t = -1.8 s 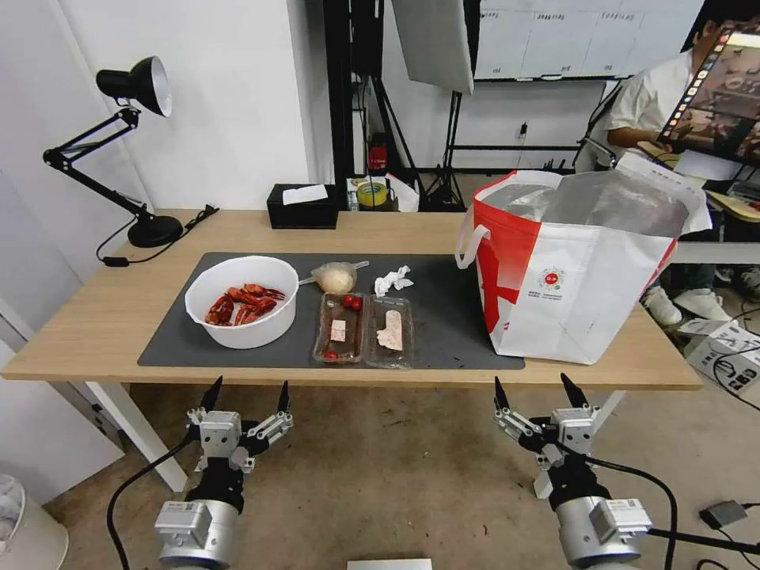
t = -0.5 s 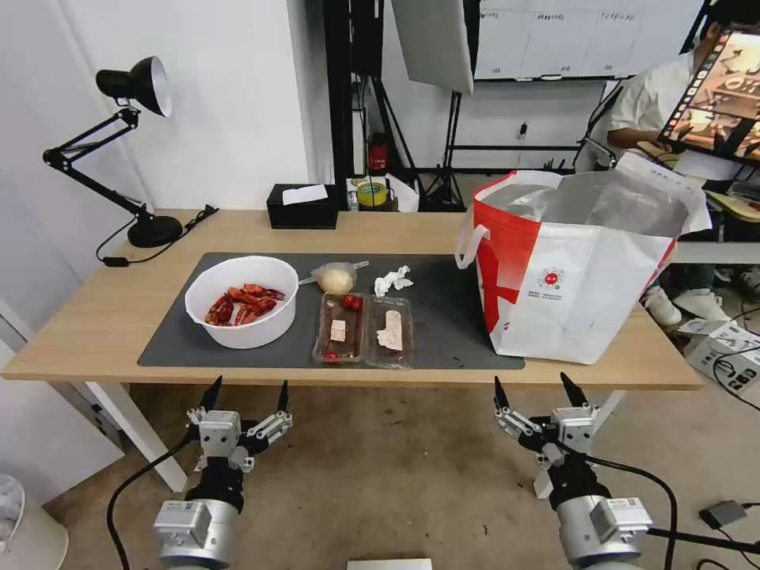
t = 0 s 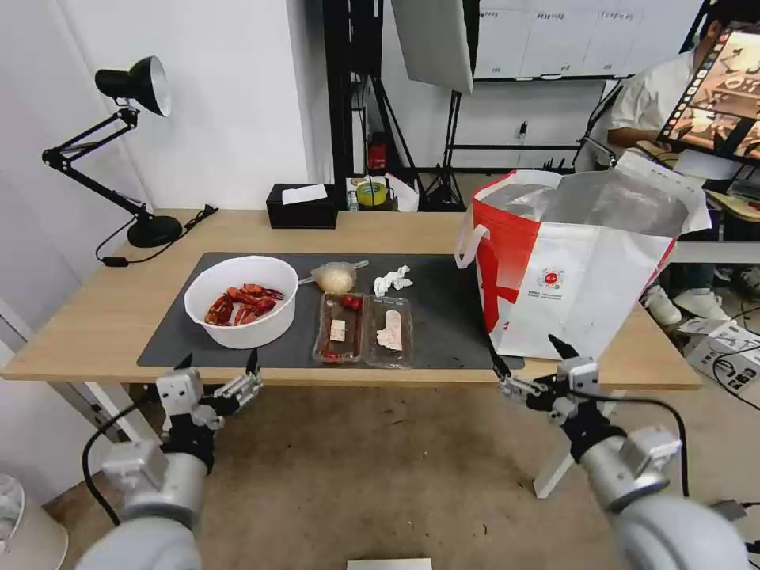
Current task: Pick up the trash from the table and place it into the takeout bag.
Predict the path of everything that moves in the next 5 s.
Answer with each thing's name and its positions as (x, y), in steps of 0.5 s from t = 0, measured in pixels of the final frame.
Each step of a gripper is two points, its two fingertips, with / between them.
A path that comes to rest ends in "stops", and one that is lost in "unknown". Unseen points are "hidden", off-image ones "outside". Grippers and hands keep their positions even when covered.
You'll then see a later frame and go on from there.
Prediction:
robot's left gripper: (193, 359)/(257, 351) (193, 339)/(256, 331) (197, 346)/(260, 339) (201, 353)/(265, 347) (200, 353)/(263, 348) (195, 359)/(259, 353) (193, 365)/(256, 359) (189, 370)/(252, 363) stops
robot's right gripper: (551, 342)/(493, 354) (542, 321)/(488, 340) (535, 319)/(482, 333) (519, 329)/(469, 342) (471, 341)/(429, 346) (438, 347)/(400, 339) (407, 359)/(370, 341) (382, 375)/(345, 352) (381, 373)/(346, 347) (386, 369)/(352, 341) (389, 364)/(356, 336)

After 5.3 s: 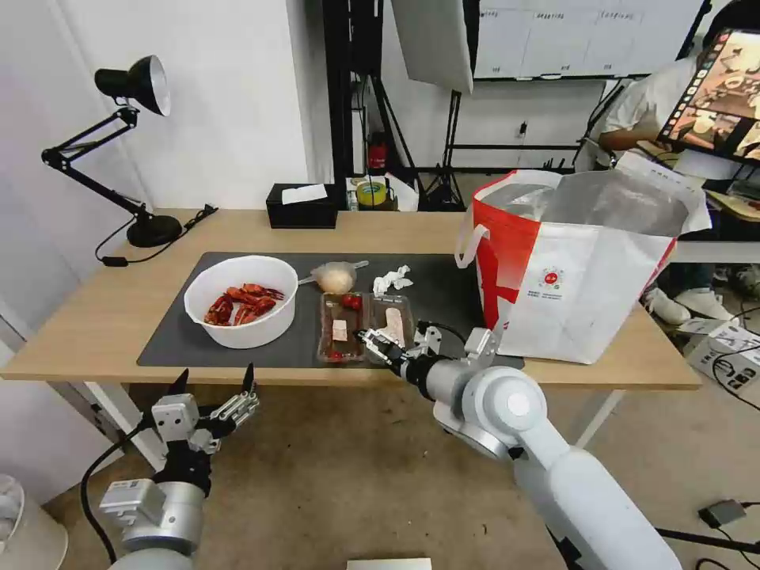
clear plastic clamshell box: (366, 329) (366, 329) (366, 329) (367, 329) (367, 329) (367, 329) (367, 329) (366, 326) (360, 318) (343, 315) (343, 317)
robot's right gripper: (386, 365)/(354, 335) (373, 369)/(343, 336) (368, 367)/(340, 332) (371, 366)/(343, 331) (369, 367)/(341, 331) (372, 367)/(345, 331) (376, 367)/(350, 330) (378, 364)/(353, 326) (380, 350)/(351, 319) (379, 334)/(346, 308) (369, 293)/(332, 274)

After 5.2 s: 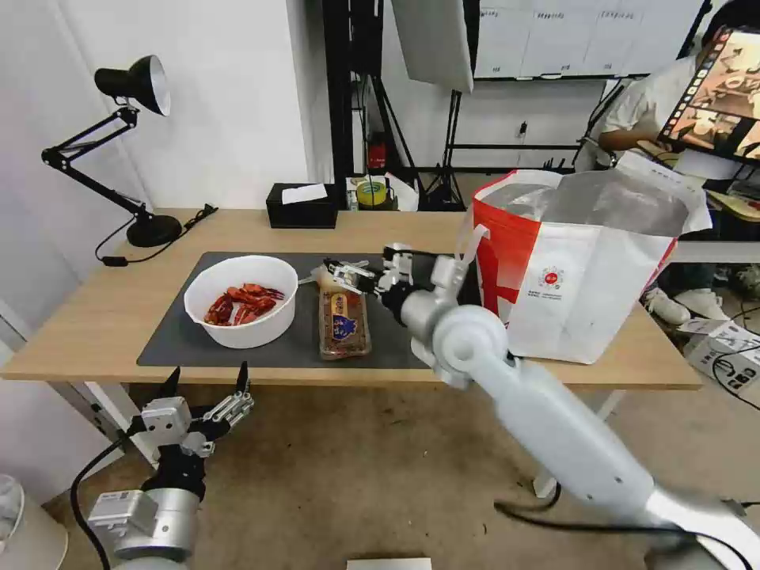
robot's left gripper: (179, 371)/(245, 364) (181, 366)/(247, 359) (192, 362)/(255, 358) (215, 360)/(275, 358) (229, 359)/(286, 357) (235, 347)/(288, 341) (256, 350)/(301, 336) (273, 361)/(314, 345) (280, 364)/(319, 347) (287, 361)/(325, 343) (294, 350)/(328, 329)
robot's right gripper: (367, 275)/(326, 264) (362, 262)/(333, 281) (340, 284)/(333, 290) (341, 296)/(340, 296) (339, 302)/(339, 302) (337, 302)/(337, 303) (335, 301)/(335, 301) (329, 302)/(329, 302) (338, 304)/(338, 305) (344, 303)/(344, 303) (344, 303)/(344, 303)

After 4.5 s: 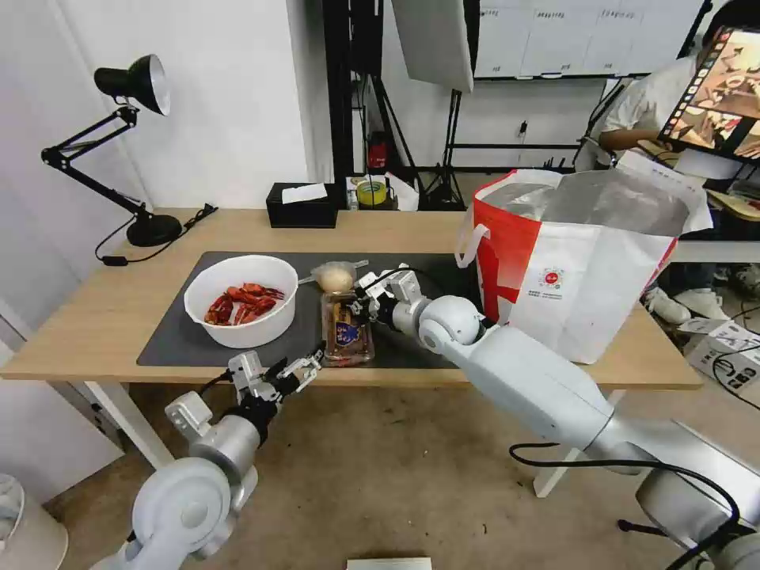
robot's left gripper: (287, 361)/(325, 343) (294, 350)/(328, 329) (304, 341)/(335, 318) (311, 340)/(342, 318) (314, 338)/(345, 317) (318, 339)/(349, 317) (318, 342)/(350, 319) (322, 343)/(353, 320) (325, 343)/(355, 321) (334, 338)/(350, 327) (342, 333)/(343, 333)

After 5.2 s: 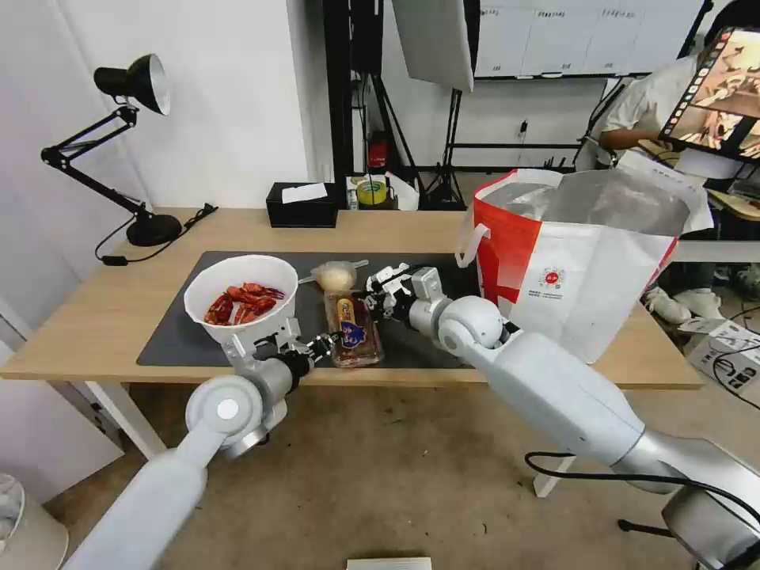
clear plastic clamshell box: (353, 328) (350, 323) (341, 296) (361, 240) (418, 186) (512, 154) (550, 138) (574, 146) (574, 169) hidden hidden
robot's left gripper: (342, 334)/(342, 333) (341, 328)/(341, 328) (329, 302)/(330, 302) (348, 245)/(348, 245) (412, 171)/(412, 171) (505, 155)/(506, 155) (537, 147)/(538, 147) (560, 156)/(560, 156) (560, 178)/(560, 178) (545, 187)/(575, 190) (490, 152)/(550, 164)
robot's right gripper: (355, 296)/(355, 296) (383, 265)/(382, 266) (430, 288)/(430, 288) (467, 312)/(467, 312) (470, 330)/(470, 330) (481, 344)/(481, 344) (513, 347)/(491, 351) (527, 355)/(474, 363) stops

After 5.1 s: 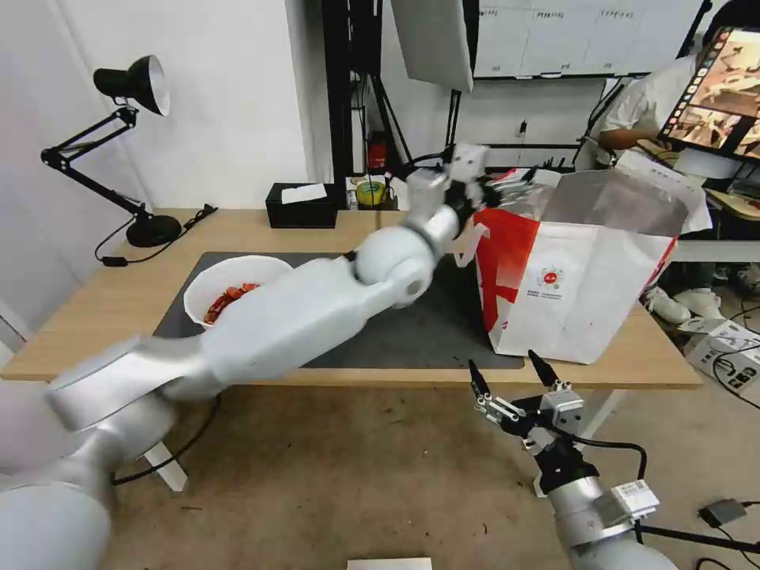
robot's left gripper: (475, 154)/(533, 169) (403, 190)/(456, 210) (341, 226)/(392, 245) (279, 264)/(332, 281) (237, 297)/(294, 304) (218, 330)/(276, 334) (225, 338)/(281, 345) (223, 339)/(279, 346) (226, 338)/(282, 345) stops
robot's right gripper: (530, 355)/(472, 364) (536, 350)/(477, 359) (539, 344)/(479, 357) (535, 346)/(474, 359) (541, 348)/(479, 359) (559, 350)/(496, 360) (566, 351)/(503, 362) (563, 353)/(502, 364) (557, 357)/(499, 368) (538, 339)/(482, 354) (492, 305)/(443, 326)

